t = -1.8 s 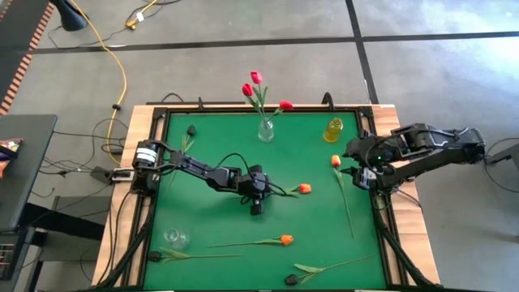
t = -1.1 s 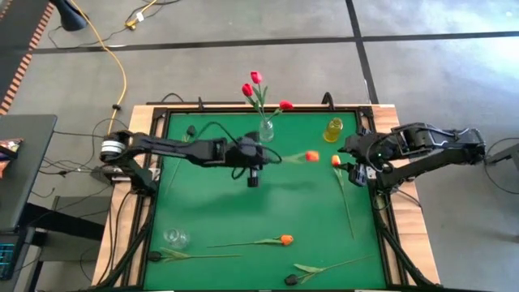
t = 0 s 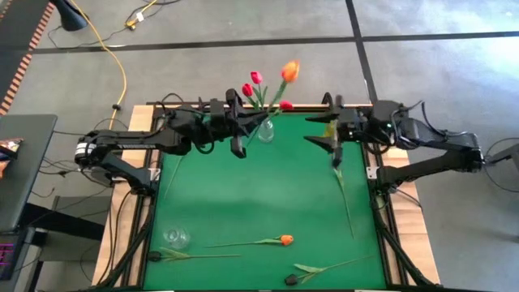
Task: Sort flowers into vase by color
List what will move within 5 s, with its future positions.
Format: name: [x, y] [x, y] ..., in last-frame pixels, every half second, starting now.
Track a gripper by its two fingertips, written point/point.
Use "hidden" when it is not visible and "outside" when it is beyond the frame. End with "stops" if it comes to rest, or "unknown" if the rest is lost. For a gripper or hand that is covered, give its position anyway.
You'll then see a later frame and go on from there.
orange tulip: [273, 100] [278, 102] [282, 104] [283, 104] [282, 103] [288, 99] [322, 83] [346, 79] [348, 83] [345, 90] [342, 97]
robot's left gripper: [268, 112]/[268, 112] [277, 117]/[277, 117] [278, 117]/[278, 117] [278, 117]/[278, 117] [278, 117]/[278, 117] [278, 117]/[279, 122] [270, 114]/[272, 123] stops
robot's right gripper: [303, 138]/[304, 120] [280, 135]/[278, 119] [271, 135]/[269, 120] [272, 131]/[270, 120] [271, 124]/[271, 121] [279, 117]/[279, 116] [318, 98]/[318, 98] [339, 94]/[340, 94] [342, 98]/[342, 98] [341, 103]/[341, 103] [338, 113]/[339, 112]

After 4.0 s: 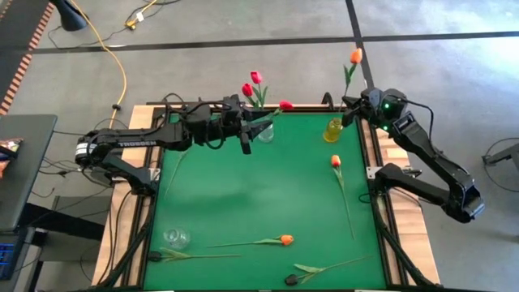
orange tulip: [348, 83] [345, 90] [342, 97] [339, 104] stops
orange tulip: [342, 191] [342, 191] [342, 191] [342, 191] [342, 191] [342, 191] [342, 191] [342, 191] [341, 188] [332, 178] [323, 167]
robot's left gripper: [269, 112]/[272, 121] [269, 113]/[272, 121] [269, 114]/[272, 122] [269, 114]/[272, 122] [269, 115]/[272, 124] [267, 119]/[270, 128] [267, 120]/[270, 128] [266, 125]/[269, 134] stops
robot's right gripper: [342, 98]/[342, 98] [341, 103]/[341, 103] [338, 113]/[339, 112] [336, 116]/[340, 114] [339, 128]/[346, 125] [337, 173]/[343, 171] [336, 195]/[343, 191] [340, 200]/[348, 195] [337, 202]/[345, 197] [342, 199]/[342, 199] [328, 188]/[328, 188]

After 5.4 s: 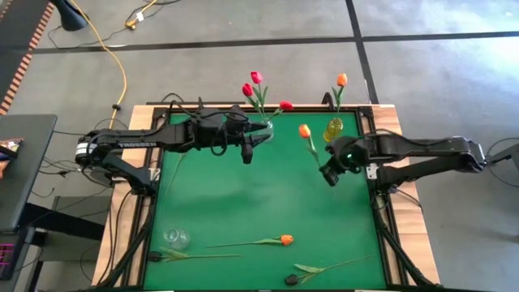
orange tulip: [316, 158] [323, 134] [330, 110] [348, 96] [348, 95] [348, 93] [341, 102] [345, 109] [347, 112] [348, 113] [350, 115]
robot's left gripper: [267, 127]/[270, 135] [266, 125]/[270, 133] [265, 120]/[269, 128] [265, 118]/[269, 126] [264, 117]/[268, 125] [264, 117]/[268, 125] [263, 117]/[268, 125] [263, 117]/[268, 124] [264, 119]/[268, 126] [264, 124]/[268, 132] [253, 163]/[253, 172]
robot's right gripper: [320, 171]/[320, 170] [317, 146]/[318, 146] [322, 123]/[322, 123] [341, 99]/[341, 99] [347, 96]/[347, 96] [345, 97]/[346, 97] [341, 107]/[342, 106] [340, 110]/[342, 109] [341, 115]/[349, 110] [353, 129]/[361, 123] [344, 150]/[349, 143]

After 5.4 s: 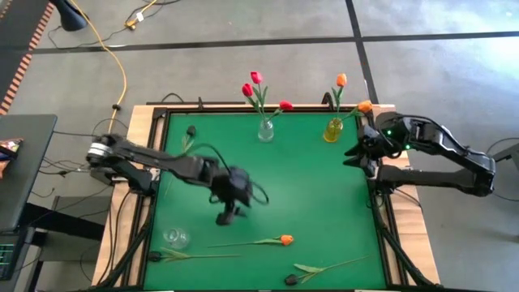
orange tulip: [258, 242] [258, 242] [258, 242] [262, 238] [276, 165] [287, 120] [292, 119] [298, 118] [303, 113] [315, 109] [331, 116]
robot's left gripper: [249, 208]/[246, 217] [253, 238]/[252, 248] [251, 239]/[252, 247] [255, 237]/[255, 237] [268, 164]/[268, 164] [288, 128]/[288, 128] [294, 131]/[294, 131] [294, 129]/[294, 129] [293, 124]/[293, 124] [284, 122]/[285, 128] [281, 125]/[282, 131]
robot's right gripper: [342, 164]/[344, 156] [343, 172]/[343, 163] [345, 180]/[344, 171] [345, 179]/[343, 170] [337, 172]/[335, 163] [305, 147]/[304, 135] [284, 145]/[282, 134] [285, 138]/[284, 130] [284, 132]/[284, 132] [308, 124]/[308, 124] [328, 129]/[328, 128]

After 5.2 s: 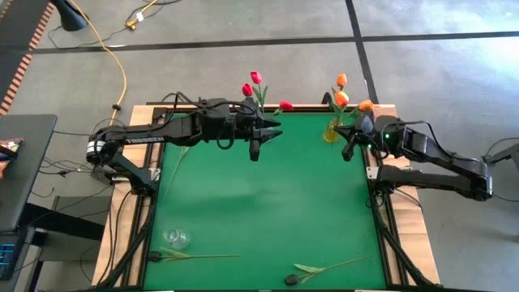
orange tulip: [339, 102] [339, 102] [338, 101] [337, 105] [335, 110] [333, 115] stops
orange tulip: [337, 118] [353, 113] [357, 107] [353, 107] [349, 107] [345, 106] [345, 107] [346, 115] stops
robot's left gripper: [280, 125]/[282, 132] [279, 125]/[281, 131] [279, 124]/[281, 131] [279, 124]/[281, 131] [279, 124]/[281, 131] [279, 124]/[281, 131] [279, 124]/[281, 131] [279, 125]/[281, 131] [277, 129]/[279, 135] [273, 138]/[274, 145] [262, 147]/[262, 154]
robot's right gripper: [333, 129]/[334, 129] [343, 118]/[344, 118] [347, 109]/[347, 109] [348, 106]/[348, 105] [339, 109]/[339, 109] [339, 109]/[340, 109] [342, 111]/[343, 110] [339, 112]/[345, 110] [340, 125]/[350, 118] [330, 150]/[334, 141] [333, 208]/[330, 198]

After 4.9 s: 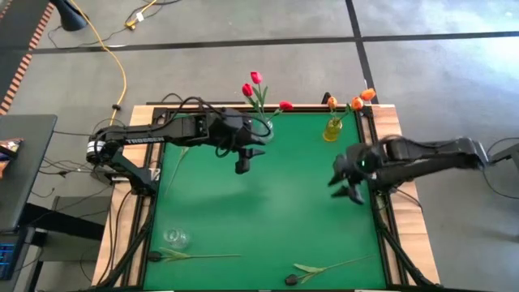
robot's right gripper: [330, 197]/[328, 186] [346, 251]/[342, 241] [343, 263]/[338, 251] [337, 265]/[331, 253] [340, 272]/[334, 260] [347, 275]/[340, 263] [347, 275]/[340, 263] [351, 268]/[345, 257] [357, 264]/[351, 255] [346, 254]/[346, 253] [334, 246]/[334, 246]

